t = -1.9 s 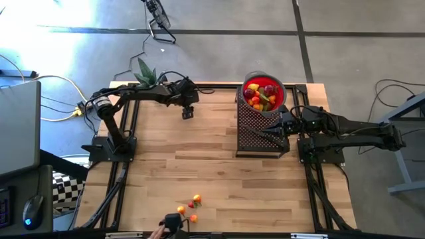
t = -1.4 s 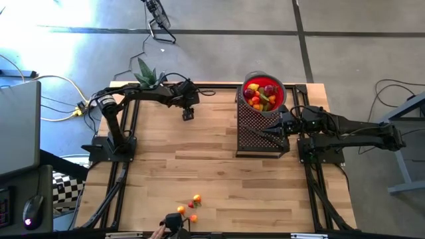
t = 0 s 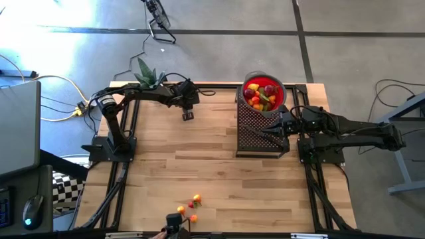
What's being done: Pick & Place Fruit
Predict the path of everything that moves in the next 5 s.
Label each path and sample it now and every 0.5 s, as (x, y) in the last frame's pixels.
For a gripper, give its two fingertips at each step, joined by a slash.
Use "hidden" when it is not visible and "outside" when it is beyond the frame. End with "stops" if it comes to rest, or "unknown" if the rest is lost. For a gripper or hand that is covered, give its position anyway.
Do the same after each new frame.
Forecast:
red strawberry with green leaves: hidden hidden hidden hidden (236, 78) (243, 81) (249, 83) (254, 81) (259, 79) (261, 80) (262, 82)
robot's left gripper: (192, 104)/(192, 104) (194, 103)/(194, 103) (206, 94)/(206, 94) (229, 76)/(229, 76) (245, 75)/(245, 75) (251, 80)/(251, 80) (253, 81)/(253, 81) (262, 73)/(262, 73) (264, 73)/(264, 73) (263, 75)/(263, 75) (261, 73)/(263, 76)

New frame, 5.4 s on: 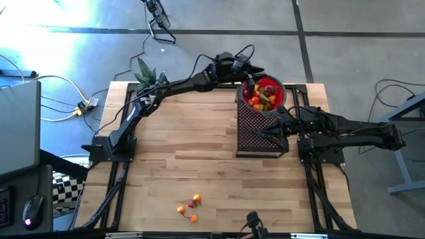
robot's left gripper: (264, 70)/(266, 75) (266, 75)/(267, 77) (267, 81)/(267, 81) (265, 97)/(265, 97) (265, 133)/(265, 133) (264, 153)/(264, 153) (242, 150)/(242, 150) (218, 151)/(218, 151) (207, 163)/(207, 163) (201, 164)/(201, 164) (197, 166)/(197, 166)
robot's right gripper: (261, 131)/(261, 131) (261, 131)/(261, 131) (261, 131)/(261, 131) (265, 134)/(265, 134) stops

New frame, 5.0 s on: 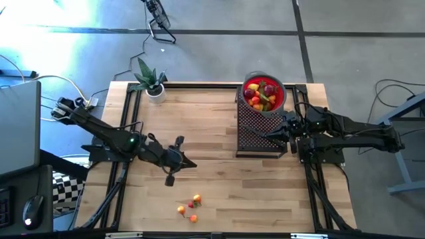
robot's left gripper: (197, 166)/(197, 166) (187, 170)/(187, 170) (190, 179)/(190, 179) (196, 187)/(196, 187) (197, 192)/(197, 192) (200, 186)/(199, 192) (200, 188)/(199, 202) (199, 190)/(199, 203) stops

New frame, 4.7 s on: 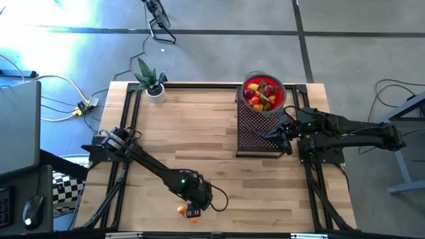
orange-yellow cherry: hidden hidden hidden hidden hidden hidden hidden hidden hidden (240, 131) (253, 120)
robot's left gripper: (198, 191)/(199, 204) (198, 190)/(198, 204) (198, 189)/(199, 202) (197, 191)/(197, 204) (197, 191)/(198, 204) (197, 193)/(198, 201) (197, 195)/(197, 201) (198, 193)/(199, 200) (205, 180)/(205, 186) (232, 141)/(233, 147) (261, 106)/(263, 112)
robot's right gripper: (264, 137)/(264, 137) (264, 137)/(264, 137) (264, 137)/(264, 137) (264, 137)/(264, 137) (264, 137)/(264, 137) (264, 137)/(264, 137) (264, 137)/(264, 137) (265, 142)/(265, 142) (267, 147)/(267, 147) (271, 153)/(271, 153) (281, 127)/(281, 126)

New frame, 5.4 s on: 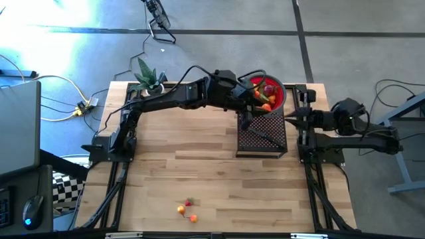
orange-yellow cherry: (266, 108) (266, 108) (266, 109) (266, 109) (266, 110) (268, 107) (271, 101) (274, 98) (276, 96) stops
robot's left gripper: (267, 105)/(268, 111) (267, 107)/(268, 113) (267, 106)/(268, 112) (267, 106)/(268, 112) (266, 106)/(268, 113) (266, 103)/(267, 116) (265, 104)/(267, 118) (262, 100)/(264, 114) (262, 100)/(264, 114) (262, 100)/(264, 114) (258, 103)/(259, 117)
robot's right gripper: (284, 118)/(284, 118) (270, 121)/(272, 108) (269, 119)/(271, 109) (272, 115)/(272, 112) (272, 114)/(272, 114) (271, 114)/(271, 114) (274, 103)/(274, 103) (276, 92)/(276, 92) (277, 92)/(278, 92) (277, 89)/(277, 89) (274, 93)/(277, 89)

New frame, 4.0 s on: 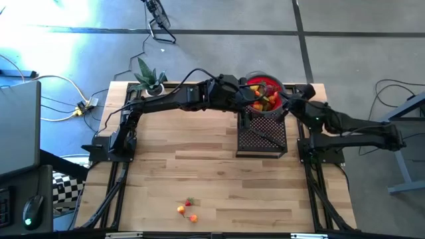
robot's left gripper: (262, 100)/(264, 114) (262, 100)/(264, 114) (258, 103)/(259, 117) (257, 119)/(258, 133) (220, 145)/(220, 159) (199, 168)/(197, 183) (192, 184)/(188, 198) (191, 186)/(187, 200) (191, 186)/(187, 200) (193, 183)/(193, 196) (197, 186)/(198, 199)
robot's right gripper: (277, 92)/(278, 92) (277, 89)/(277, 89) (274, 93)/(277, 89) (275, 111)/(275, 111) (272, 123)/(272, 123) (256, 141)/(256, 141) (248, 165)/(248, 165) (256, 182)/(256, 182) stops

